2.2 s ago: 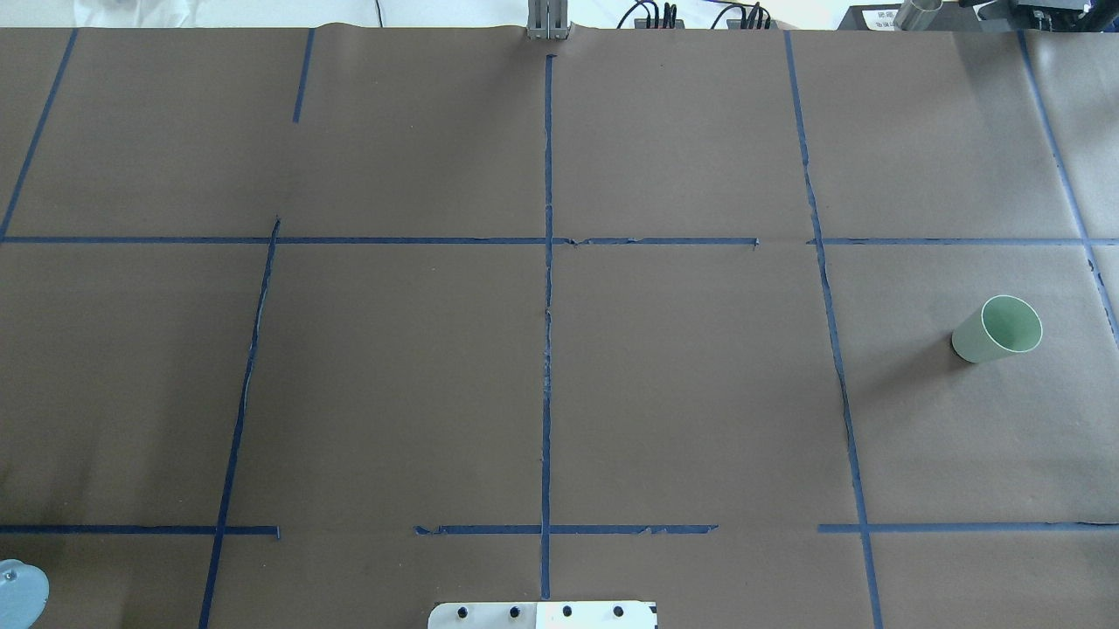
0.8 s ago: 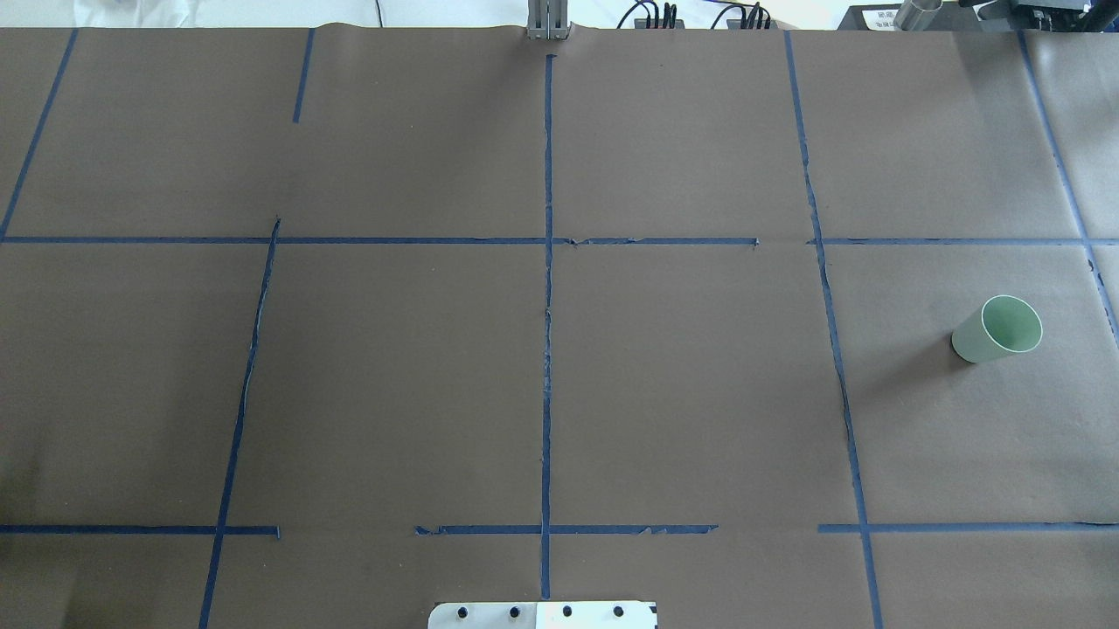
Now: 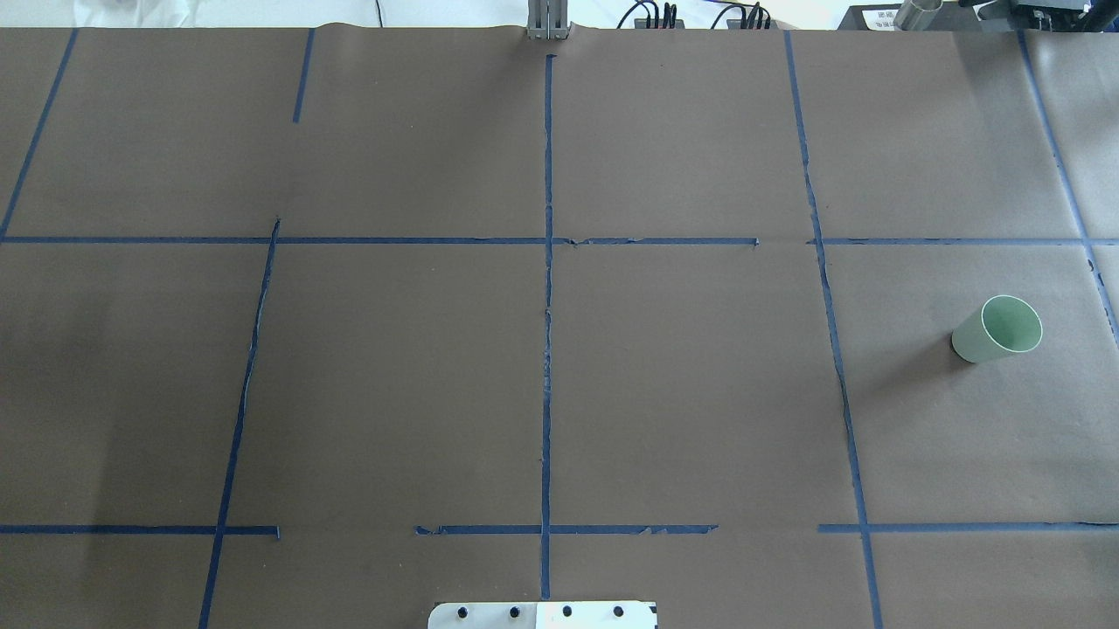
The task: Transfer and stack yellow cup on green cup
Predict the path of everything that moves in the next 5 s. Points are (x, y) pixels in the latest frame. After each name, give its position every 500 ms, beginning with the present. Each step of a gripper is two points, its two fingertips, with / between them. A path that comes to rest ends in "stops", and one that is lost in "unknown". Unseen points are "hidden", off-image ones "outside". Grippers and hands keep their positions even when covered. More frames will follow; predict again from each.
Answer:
yellow cup: hidden hidden hidden hidden hidden hidden (498, 30) (521, 57) (537, 79) (541, 87) (544, 90)
robot's left gripper: outside outside outside outside/(27, 28) outside outside (442, 26)/(494, 25) (505, 80)/(556, 78) (514, 95)/(564, 94) (517, 100)/(567, 99) (519, 103)/(569, 102)
robot's right gripper: outside outside outside outside outside (1103, 228)/outside (984, 167)/(1054, 164) (870, 124)/(947, 125) (724, 58)/(807, 68) (592, 37)/(677, 44) (561, 62)/(641, 66)

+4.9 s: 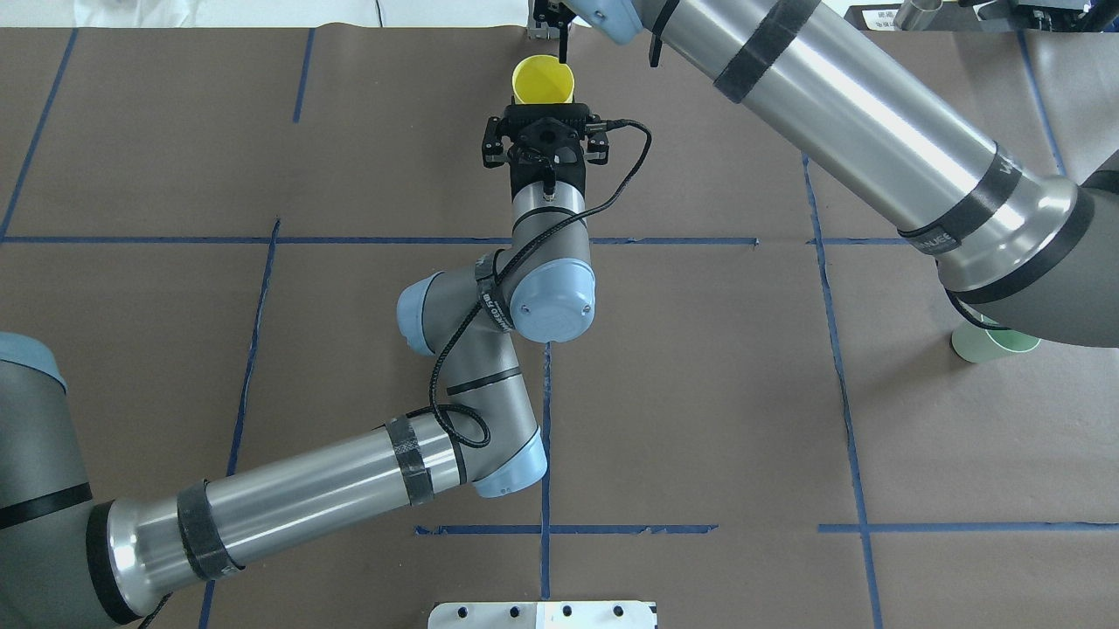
robot's left gripper: (518, 102)/(568, 102) (519, 105)/(569, 104) (519, 105)/(569, 105) (519, 106)/(569, 106) (519, 106)/(569, 106) (519, 106)/(569, 106) (519, 106)/(568, 106) (507, 108)/(574, 110) (504, 110)/(573, 113) (489, 99)/(559, 108) (428, 37)/(498, 49)
robot's right gripper: (566, 60)/(648, 63) (553, 67)/(630, 70) (544, 83)/(611, 85) (543, 97)/(593, 98) (548, 98)/(592, 98) (557, 99)/(591, 98) (572, 97)/(574, 97) (575, 76)/(577, 76) outside outside outside

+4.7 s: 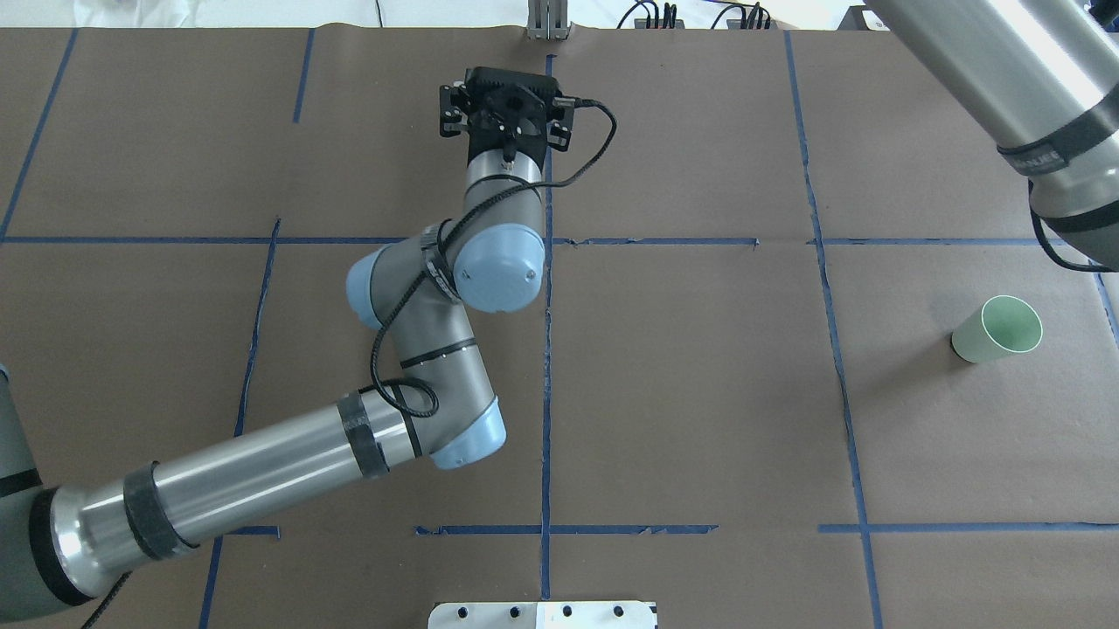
yellow cup: hidden (727, 16) (828, 67) (959, 173) (1026, 249) (1052, 287) (1051, 295) (1046, 303) (1027, 309) (1013, 316) (1009, 323)
robot's left gripper: (471, 74)/(542, 84) (390, 26)/(460, 39) (295, 17)/(367, 32) (195, 51)/(265, 71) (85, 112)/(151, 123) (36, 134)/(104, 142) stops
robot's right gripper: outside outside (858, 55)/(860, 55) (992, 165)/(994, 165) (1066, 255)/(1068, 254) (1082, 282)/(1083, 282) (1082, 290)/(1083, 290) (1071, 293)/(1073, 293) (1056, 291)/(1058, 290) (1042, 297)/(1058, 293) (1061, 297)/outside

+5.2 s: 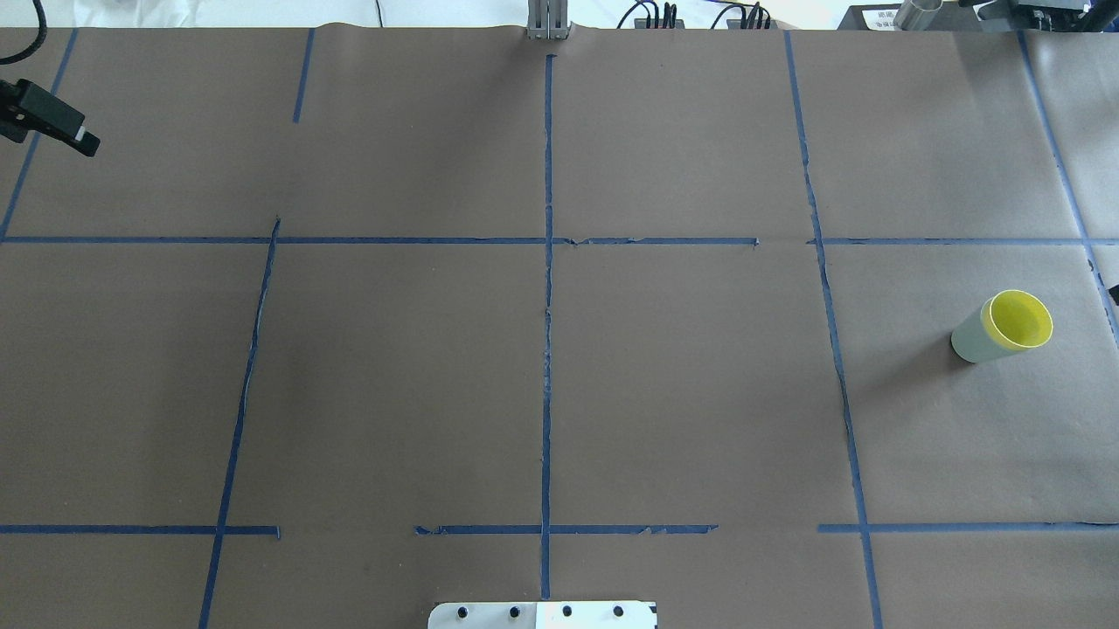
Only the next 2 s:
robot's left gripper: (23, 132)/(88, 146) outside outside outside outside
robot's right gripper: (1113, 297)/outside outside outside stops

